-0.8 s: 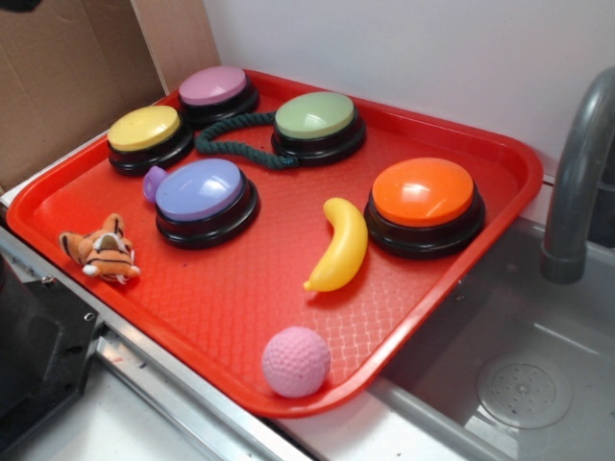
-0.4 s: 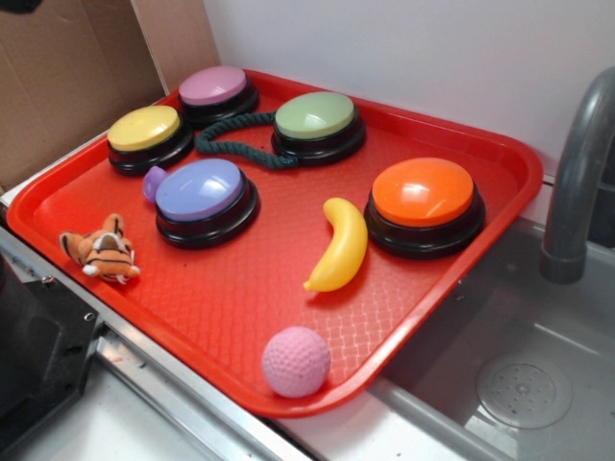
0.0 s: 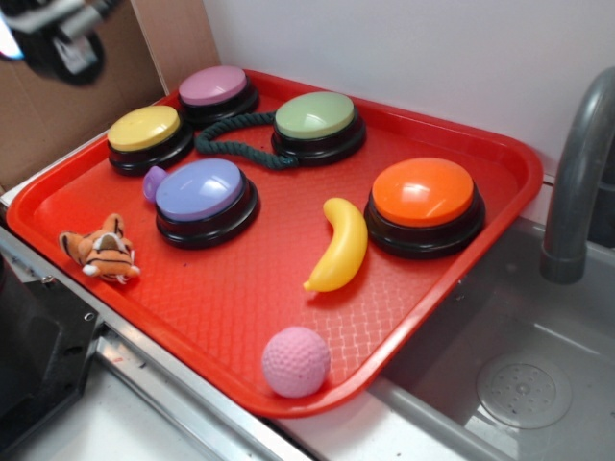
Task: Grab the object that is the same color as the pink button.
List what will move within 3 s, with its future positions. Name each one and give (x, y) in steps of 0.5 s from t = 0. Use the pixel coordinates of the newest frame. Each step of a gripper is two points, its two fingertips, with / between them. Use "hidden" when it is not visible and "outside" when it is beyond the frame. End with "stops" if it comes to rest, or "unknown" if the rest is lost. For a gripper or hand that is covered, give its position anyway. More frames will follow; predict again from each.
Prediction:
pink dimpled ball: (296, 362) (296, 362) (294, 363) (291, 364) (288, 359) (273, 315) (222, 181)
robot's right gripper: (32, 58)/(85, 73) (167, 190)/(231, 210) (258, 327)/(333, 365) (269, 373)/(335, 410) (266, 365)/(308, 388) (260, 340)/(291, 356) (212, 184)/(235, 194)

